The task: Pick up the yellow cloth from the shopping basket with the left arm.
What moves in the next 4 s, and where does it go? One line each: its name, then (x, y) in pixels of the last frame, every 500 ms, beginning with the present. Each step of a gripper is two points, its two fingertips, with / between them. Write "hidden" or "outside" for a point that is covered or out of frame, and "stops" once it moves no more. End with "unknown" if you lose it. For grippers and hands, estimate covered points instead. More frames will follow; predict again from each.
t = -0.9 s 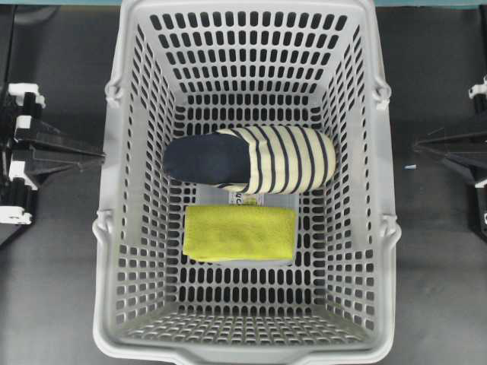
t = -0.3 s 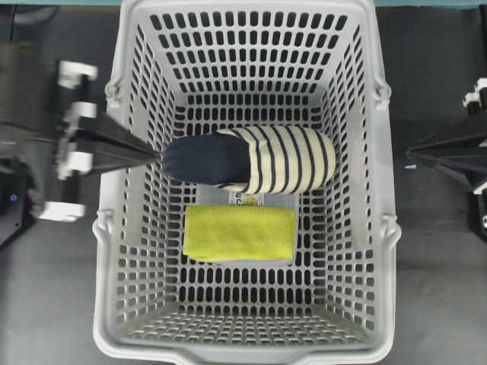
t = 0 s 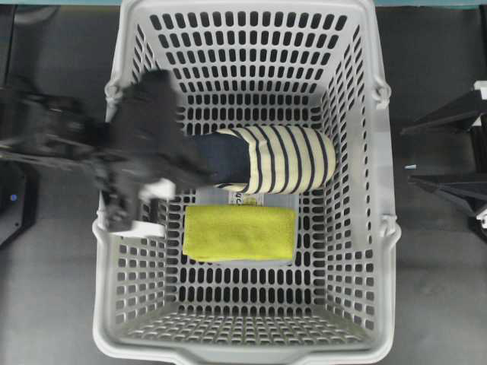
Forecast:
yellow cloth: (239, 233) (239, 233) (239, 233) (238, 227) (233, 208) (232, 203) stops
robot's left gripper: (226, 171)/(224, 187) (268, 197)/(259, 253) (259, 210)/(250, 260) (250, 226)/(247, 240) (262, 201)/(259, 220) (258, 193)/(255, 213) stops

